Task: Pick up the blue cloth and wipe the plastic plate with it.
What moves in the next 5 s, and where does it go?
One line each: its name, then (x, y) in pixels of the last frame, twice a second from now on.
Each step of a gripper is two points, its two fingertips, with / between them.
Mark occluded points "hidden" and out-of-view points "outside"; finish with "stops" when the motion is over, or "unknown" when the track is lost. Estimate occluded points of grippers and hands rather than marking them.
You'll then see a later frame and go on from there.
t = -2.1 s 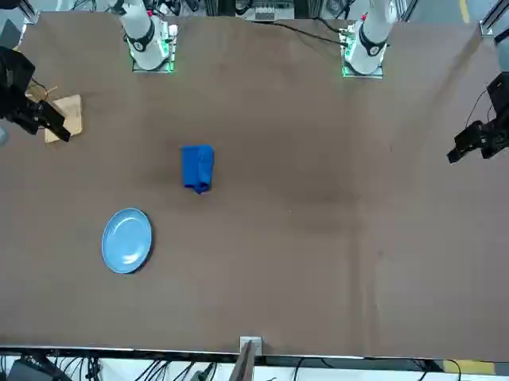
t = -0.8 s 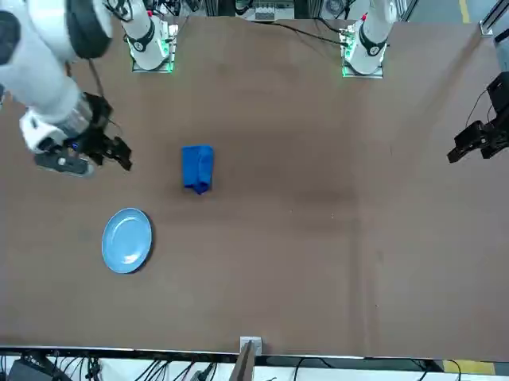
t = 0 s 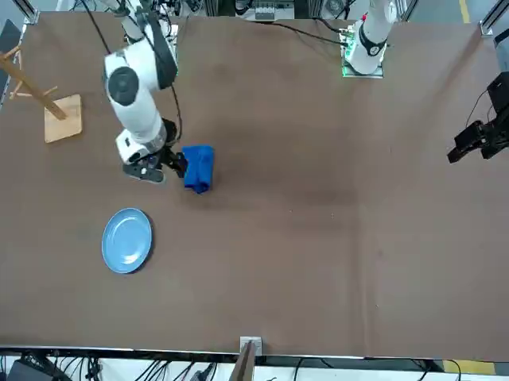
blue cloth: (197, 167) (197, 167) (197, 167) (197, 167) (197, 167) (197, 167) (197, 167) (198, 167) (197, 170) (189, 184) (163, 194)
left gripper: (161, 171)/(182, 175) (178, 168)/(198, 172) (188, 167)/(208, 171) (195, 162)/(216, 166) (198, 160)/(219, 163) (198, 161)/(219, 164) (200, 162)/(216, 164) (203, 162)/(214, 164) (204, 163)/(212, 165) (192, 173)/(200, 175) (162, 183)/(170, 184)

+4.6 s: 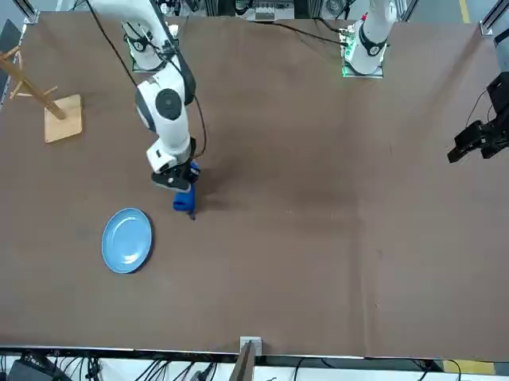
blue cloth: (186, 188) (156, 196) (125, 203) (106, 218) (101, 233) (107, 237) (110, 236) (113, 235) stops
left gripper: (188, 176)/(196, 178) (154, 185)/(162, 187) (120, 193)/(128, 196) (100, 209)/(108, 211) (95, 226)/(103, 229) (102, 231)/(110, 233) (105, 231)/(113, 233) (109, 231)/(117, 233) stops

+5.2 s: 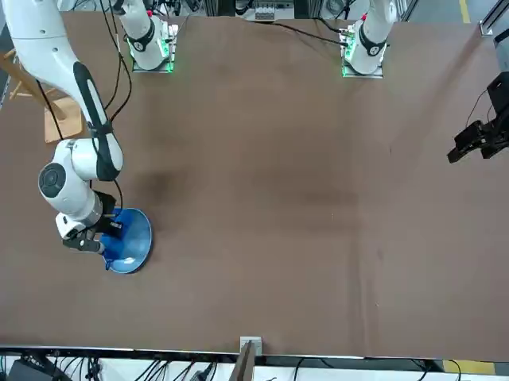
blue cloth: (116, 236) (119, 236) (124, 236) (128, 242) (132, 249) (122, 252) (115, 248) (124, 238) (135, 232) (135, 239) (127, 245)
left gripper: (115, 231)/(122, 233) (118, 232)/(126, 233) (126, 232)/(134, 234) (129, 239)/(137, 240) (130, 247)/(138, 248) (122, 249)/(130, 251) (115, 247)/(122, 248) (124, 234)/(132, 236) (134, 229)/(142, 230) (135, 235)/(143, 236) (127, 240)/(135, 242)

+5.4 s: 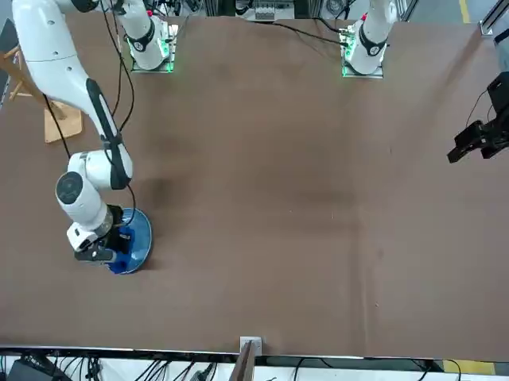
blue cloth: (121, 249) (118, 247) (124, 241) (130, 235) (134, 241) (130, 248) (120, 253) (122, 251) (132, 241) (131, 246) (130, 251)
left gripper: (121, 244)/(129, 246) (118, 242)/(126, 244) (124, 237)/(132, 239) (130, 232)/(138, 233) (134, 240)/(142, 241) (130, 247)/(138, 249) (121, 250)/(129, 252) (123, 247)/(131, 248) (132, 240)/(140, 241) (132, 244)/(140, 246) (131, 249)/(139, 251)

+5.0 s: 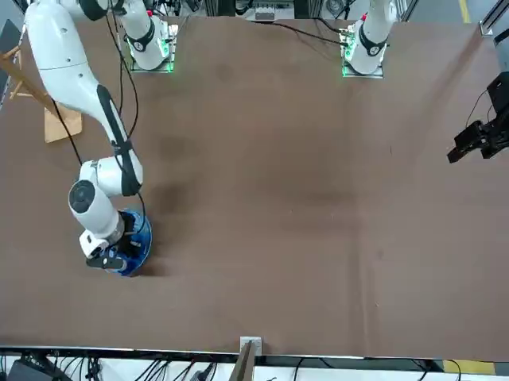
blue cloth: (130, 251) (124, 252) (122, 251) (134, 239) (138, 242) (132, 246) (127, 250) (126, 249) (131, 244) (127, 248) (120, 250)
left gripper: (131, 249)/(139, 251) (124, 250)/(132, 251) (122, 247)/(130, 248) (134, 237)/(142, 239) (138, 240)/(146, 242) (133, 244)/(141, 246) (128, 247)/(136, 249) (127, 245)/(135, 247) (134, 242)/(142, 244) (128, 245)/(136, 247) (121, 246)/(129, 248)

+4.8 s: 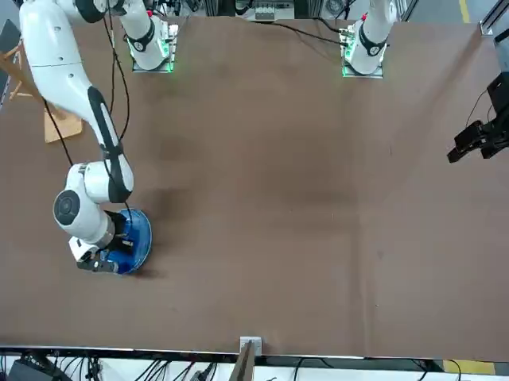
blue cloth: (125, 250) (119, 248) (121, 246) (137, 232) (156, 214) (177, 189) (187, 174) (192, 165) (193, 166) (193, 170) (194, 171)
left gripper: (125, 247)/(133, 248) (119, 246)/(127, 247) (117, 244)/(124, 246) (131, 229)/(139, 231) (150, 210)/(158, 212) (174, 187)/(182, 188) (186, 172)/(193, 174) (192, 162)/(199, 164) (191, 160)/(201, 162) (179, 168)/(196, 170) (171, 174)/(191, 176)

